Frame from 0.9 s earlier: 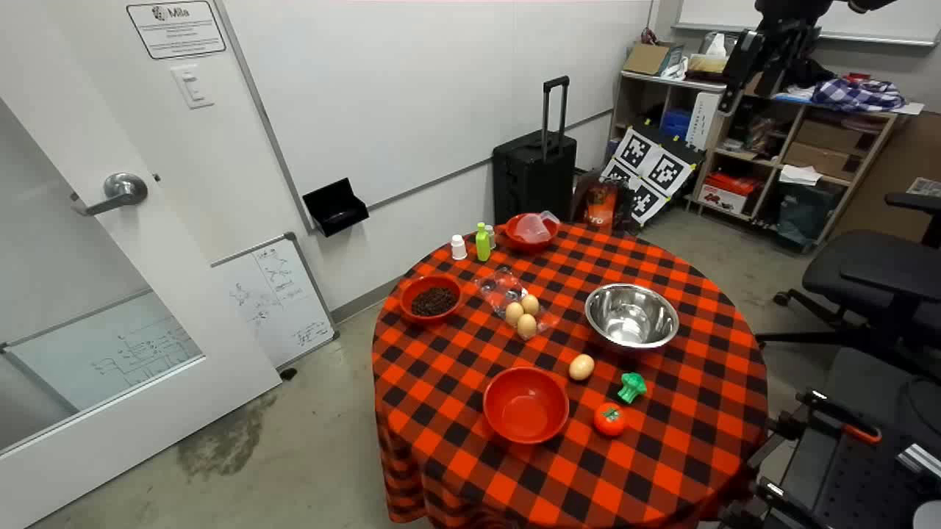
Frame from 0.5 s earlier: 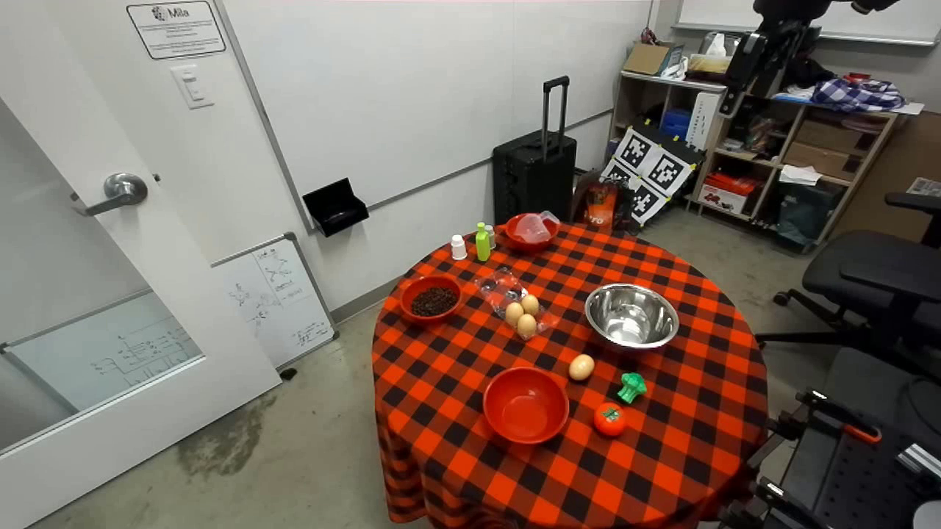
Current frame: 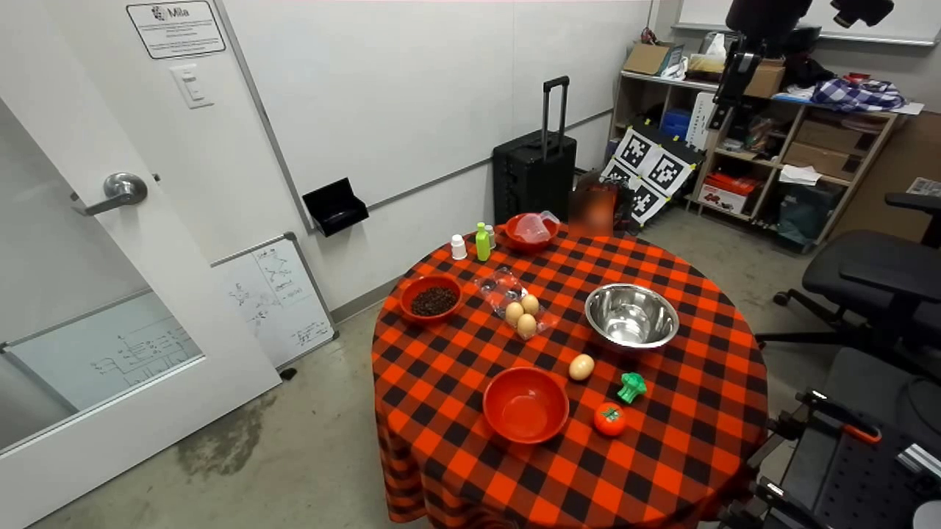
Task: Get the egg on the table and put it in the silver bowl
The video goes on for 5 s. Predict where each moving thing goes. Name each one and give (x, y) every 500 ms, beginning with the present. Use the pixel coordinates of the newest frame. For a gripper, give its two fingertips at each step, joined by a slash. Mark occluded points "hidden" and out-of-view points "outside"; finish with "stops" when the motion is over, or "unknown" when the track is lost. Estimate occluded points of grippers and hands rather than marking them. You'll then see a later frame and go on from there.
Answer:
gripper: (722, 102)/(714, 128) (654, 134)/(664, 164) (605, 208)/(633, 236) (592, 268)/(631, 295) (589, 281)/(629, 307) (598, 286)/(634, 312) (578, 321)/(614, 346) (568, 346)/(605, 369) (568, 353)/(603, 375) (569, 355)/(602, 376) (569, 361)/(599, 382)

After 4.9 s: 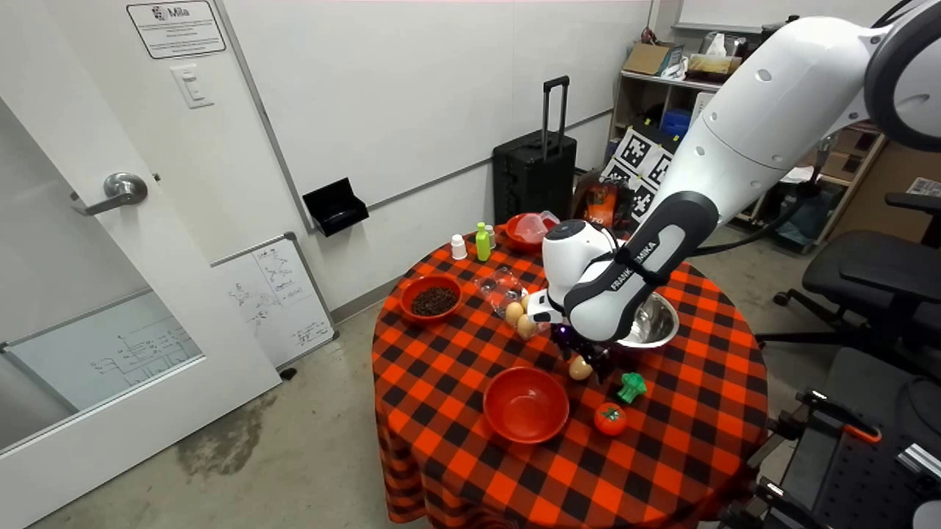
brown egg: (581, 367) (581, 367) (579, 366) (577, 361) (588, 341) (608, 318) (628, 306) (626, 315) (624, 327) (625, 334) (627, 336)
gripper: (568, 360)/(600, 381) (570, 363)/(599, 383) (574, 365)/(589, 376) (572, 361)/(587, 372) (578, 345)/(593, 357) (605, 314)/(618, 327) (628, 305)/(639, 317) (626, 316)/(635, 328) (620, 324)/(629, 336) (618, 326)/(628, 342) (614, 319)/(625, 338)

